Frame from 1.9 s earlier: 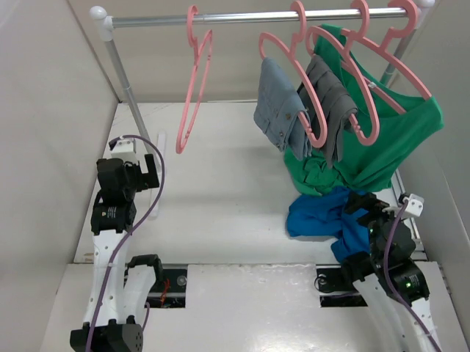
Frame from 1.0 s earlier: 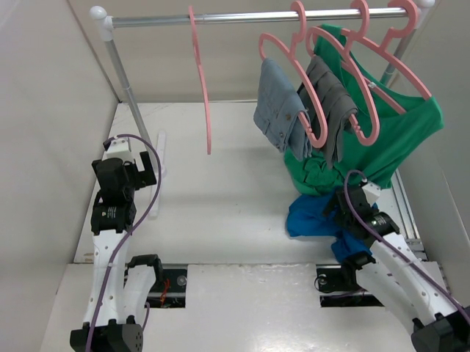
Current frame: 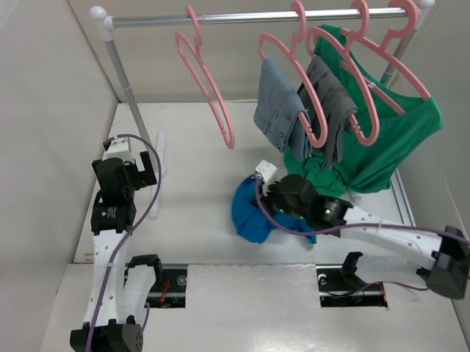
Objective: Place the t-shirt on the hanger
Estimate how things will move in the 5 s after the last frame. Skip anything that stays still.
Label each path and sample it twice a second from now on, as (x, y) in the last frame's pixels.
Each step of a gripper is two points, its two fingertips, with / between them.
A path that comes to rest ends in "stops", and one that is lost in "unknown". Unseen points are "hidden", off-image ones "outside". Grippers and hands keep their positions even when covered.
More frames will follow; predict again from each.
blue t-shirt: (269, 210) (227, 199) (222, 197) (222, 197) (222, 197) (223, 197) (224, 196) (223, 197) stops
pink plastic hanger: (205, 81) (205, 79) (205, 78) (203, 78) (204, 77) (196, 70) (192, 69) (186, 75) (213, 133) (239, 163) (260, 179)
robot's left gripper: (117, 173)/(148, 167) (128, 169)/(159, 170) (178, 174)/(195, 191) (187, 188)/(199, 208) (193, 206)/(194, 207) (191, 201)/(192, 203) (191, 194)/(192, 195) (189, 199)/(190, 201) (179, 205)/(184, 227) (189, 197)/(198, 213) (195, 195)/(195, 197)
robot's right gripper: (252, 200)/(252, 200) (219, 192)/(235, 172) (245, 210)/(259, 189) (244, 202)/(251, 168) (215, 102)/(239, 71) (205, 83)/(215, 74) (214, 80)/(215, 79) (204, 75)/(204, 74) (232, 139)/(233, 138) (258, 173)/(258, 172) (272, 180)/(273, 179)

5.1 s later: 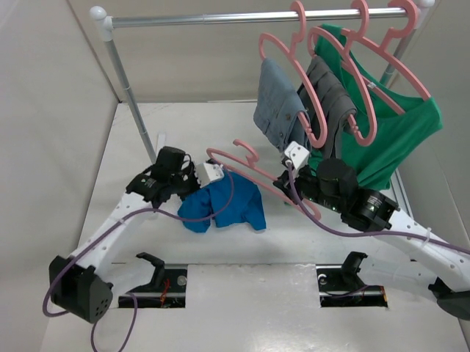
blue t-shirt: (222, 199) (228, 207) (232, 212) (232, 212) (233, 212) (232, 211) (227, 206) (225, 204) (225, 203) (223, 197) (217, 195)
pink plastic hanger: (261, 179) (271, 178) (274, 180) (276, 183) (279, 187) (286, 197) (291, 212) (273, 217) (259, 202) (248, 193) (234, 190)
robot's left gripper: (197, 184)/(198, 186) (210, 184)/(210, 186) (195, 200)/(195, 223) (211, 209)/(215, 229) (210, 212)/(211, 215) (207, 184)/(208, 185) (207, 194)/(208, 196) (209, 181)/(210, 182) (211, 179)/(212, 180) (222, 167)/(223, 168) (236, 176)/(237, 178)
robot's right gripper: (274, 181)/(274, 180) (288, 178)/(289, 177) (286, 182)/(287, 181) (289, 185)/(289, 185) (290, 186)/(291, 186) (299, 198)/(299, 197) (306, 215)/(306, 214) (285, 213)/(285, 212) (275, 199)/(276, 198) (271, 199)/(272, 198) (255, 195)/(256, 194)

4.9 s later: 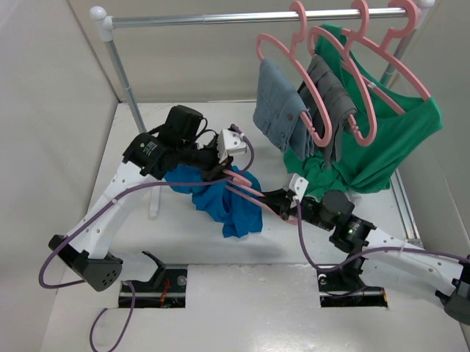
blue t-shirt: (217, 194) (216, 198) (217, 199) (217, 203) (211, 205) (207, 209) (206, 209) (201, 209) (204, 209) stops
pink plastic hanger: (235, 189) (232, 192) (232, 193) (232, 199) (218, 192) (211, 191) (209, 189) (202, 186) (203, 196) (204, 197) (204, 201)
robot's left gripper: (235, 174)/(235, 176) (226, 165)/(228, 185) (214, 160)/(214, 188) (218, 190)/(217, 194) (205, 191)/(205, 194) (197, 194)/(198, 197) (198, 194)/(199, 196) (193, 192)/(195, 194) (188, 198)/(189, 200) (180, 198)/(181, 200) (196, 202)/(196, 205)
robot's right gripper: (257, 195)/(258, 194) (256, 201)/(256, 200) (257, 199)/(258, 198) (257, 201)/(257, 200) (251, 187)/(265, 168) (240, 201)/(244, 195) (224, 208)/(229, 201) (219, 199)/(219, 199) (266, 189)/(266, 189) (274, 181)/(274, 181) (231, 188)/(231, 188)

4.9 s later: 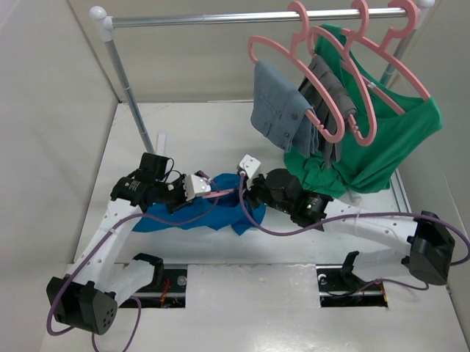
blue t-shirt: (204, 206) (207, 209) (209, 209) (215, 211) (243, 216) (250, 216) (259, 212) (261, 207) (257, 204) (248, 195) (254, 201)
pink plastic hanger: (203, 199) (208, 208) (210, 212) (219, 208) (244, 206) (253, 201) (258, 192) (255, 185) (252, 182) (254, 182) (255, 179)
robot's left gripper: (193, 201)/(193, 203) (200, 212)/(200, 214) (203, 209)/(203, 212) (201, 208)/(201, 210) (181, 187)/(181, 193) (171, 176)/(172, 183) (166, 162)/(173, 180) (188, 171)/(198, 194) (189, 170)/(190, 171) (172, 152)/(173, 153) (172, 160)/(174, 163)
robot's right gripper: (235, 189)/(235, 189) (234, 206)/(240, 189) (237, 217)/(238, 199) (233, 211)/(233, 210) (266, 217)/(266, 216) (269, 211)/(269, 210) (275, 196)/(276, 195) (265, 190)/(265, 189) (264, 190)/(264, 189) (273, 194)/(273, 193) (267, 193)/(267, 192)

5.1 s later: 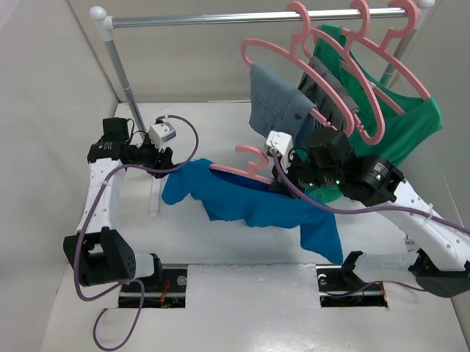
blue t-shirt: (256, 202) (239, 172) (209, 123) (176, 90) (188, 79) (193, 81) (178, 84) (183, 97) (192, 112) (197, 120) (196, 127)
pink plastic hanger: (256, 179) (237, 139) (209, 77) (178, 47) (196, 41) (192, 45) (181, 49) (181, 54) (183, 64) (183, 71) (185, 72)
robot's left gripper: (168, 158)/(176, 168) (129, 133)/(157, 147) (113, 141)/(145, 139) (131, 143)/(163, 146) (138, 150)/(168, 153) (139, 152)/(169, 156) (140, 154)/(169, 157) (140, 154)/(170, 158) (140, 156)/(170, 159) (141, 156)/(170, 160) (134, 166)/(164, 169)
robot's right gripper: (268, 187)/(269, 186) (249, 144)/(249, 143) (219, 91)/(220, 90) (185, 70)/(186, 69) (196, 49)/(197, 49) (189, 55)/(190, 55) (176, 63)/(177, 62) (160, 73)/(181, 65) (166, 95)/(191, 75) (181, 121)/(203, 93) (223, 164)/(240, 129)

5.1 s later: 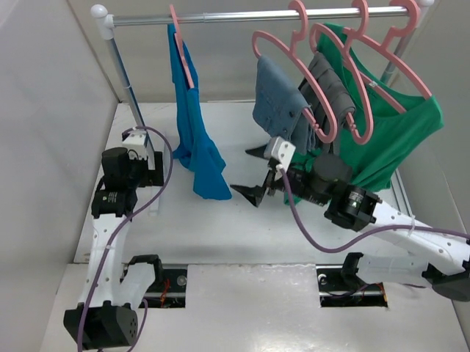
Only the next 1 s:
robot's right gripper: (230, 183)/(244, 151) (262, 223)/(280, 205) (266, 219)/(287, 206)

